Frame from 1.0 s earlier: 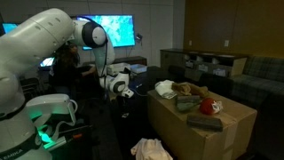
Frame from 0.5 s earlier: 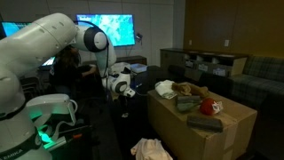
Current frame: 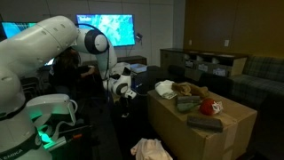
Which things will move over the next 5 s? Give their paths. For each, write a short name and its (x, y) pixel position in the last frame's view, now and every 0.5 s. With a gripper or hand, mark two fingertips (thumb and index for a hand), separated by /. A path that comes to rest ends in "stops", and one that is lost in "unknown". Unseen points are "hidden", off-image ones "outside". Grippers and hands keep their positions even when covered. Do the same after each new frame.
small pale crumpled wrapper: (125, 115) (125, 115) (125, 115) (125, 115) (125, 115) (125, 112) (125, 103) (130, 90) (148, 84) (171, 82) (179, 85)
hand on the right: (92, 67)/(95, 68) (91, 68)/(94, 69) (91, 68)/(93, 69) (91, 67)/(93, 69) (90, 66)/(93, 67) (90, 61)/(92, 62) (89, 51)/(91, 52) (91, 44)/(94, 46) (97, 44)/(99, 46) (103, 47)/(106, 48) (98, 43)/(101, 45)
hand on the left: outside outside outside outside outside (81, 79)/(80, 82) (84, 79)/(83, 81) (86, 79)/(85, 81) (88, 79)/(87, 82) stops
gripper: (126, 114)/(124, 108) (125, 116)/(123, 110) (126, 117)/(123, 111) (127, 117)/(125, 114) (126, 115)/(126, 114) (125, 115)/(124, 115) (125, 106)/(125, 106) (129, 91)/(129, 91) (147, 81)/(146, 81) (173, 82)/(172, 82) (187, 89)/(187, 89)

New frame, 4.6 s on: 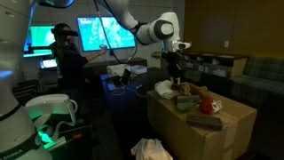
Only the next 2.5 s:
small pale crumpled wrapper: (176, 82) (180, 86) (184, 89) (186, 91) stops
hand on the right: (104, 47)/(107, 49) (97, 42)/(100, 44) (89, 37)/(93, 39) (83, 33)/(86, 35) outside outside
gripper: (177, 84)/(176, 83) (189, 90)/(188, 89) (196, 88)/(190, 86) (186, 79)/(176, 76) (156, 69)/(148, 67) (127, 66)/(124, 63)

